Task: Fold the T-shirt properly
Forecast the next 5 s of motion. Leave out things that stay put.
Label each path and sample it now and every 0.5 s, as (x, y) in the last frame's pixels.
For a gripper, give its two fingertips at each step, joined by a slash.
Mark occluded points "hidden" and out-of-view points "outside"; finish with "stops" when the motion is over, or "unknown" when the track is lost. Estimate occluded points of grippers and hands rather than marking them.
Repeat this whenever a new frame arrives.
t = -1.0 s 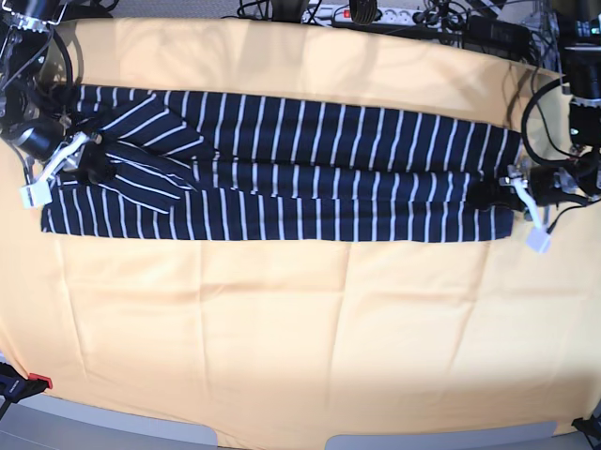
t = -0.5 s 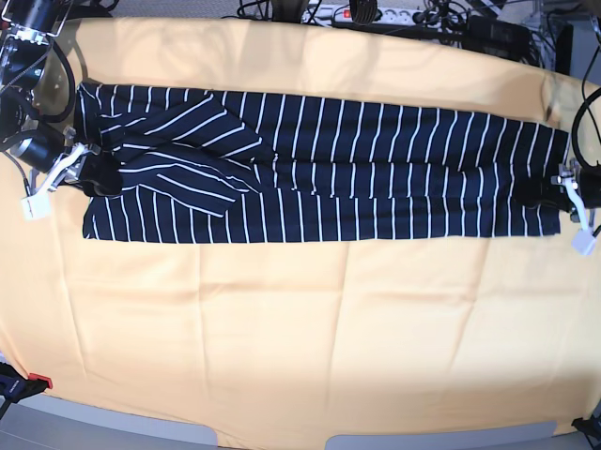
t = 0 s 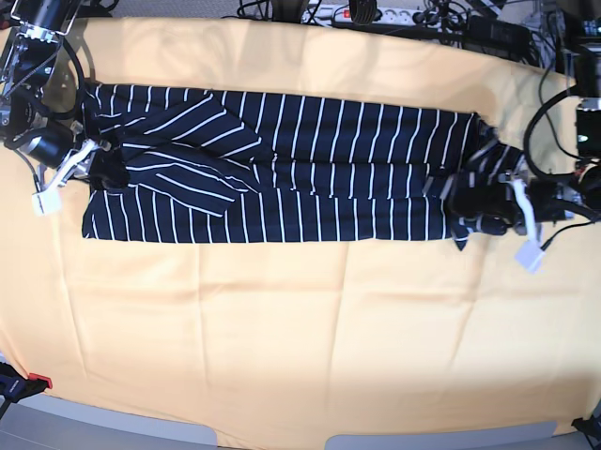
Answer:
navy striped T-shirt: (293, 169) (275, 168) (256, 167) (249, 167) (249, 167) (249, 167) (249, 167) (249, 167) (249, 167) (218, 168) (208, 172)
robot's left gripper: (460, 213)/(459, 212) (358, 219)/(357, 218) (319, 201)/(304, 182) (298, 211)/(284, 192) (303, 218)/(296, 206) (357, 189)/(357, 188) (371, 182)/(371, 182) (370, 184)/(370, 184) (369, 195)/(369, 195) (438, 214)/(438, 214) (437, 173)/(437, 173)
robot's right gripper: (129, 187)/(116, 190) (135, 184)/(123, 187) (135, 184)/(123, 187) (136, 184)/(124, 187) (136, 184)/(123, 187) (115, 194)/(82, 204) (103, 177)/(76, 175) (132, 167)/(118, 165) (126, 162)/(125, 162) (75, 187)/(72, 188) (117, 175)/(112, 179)

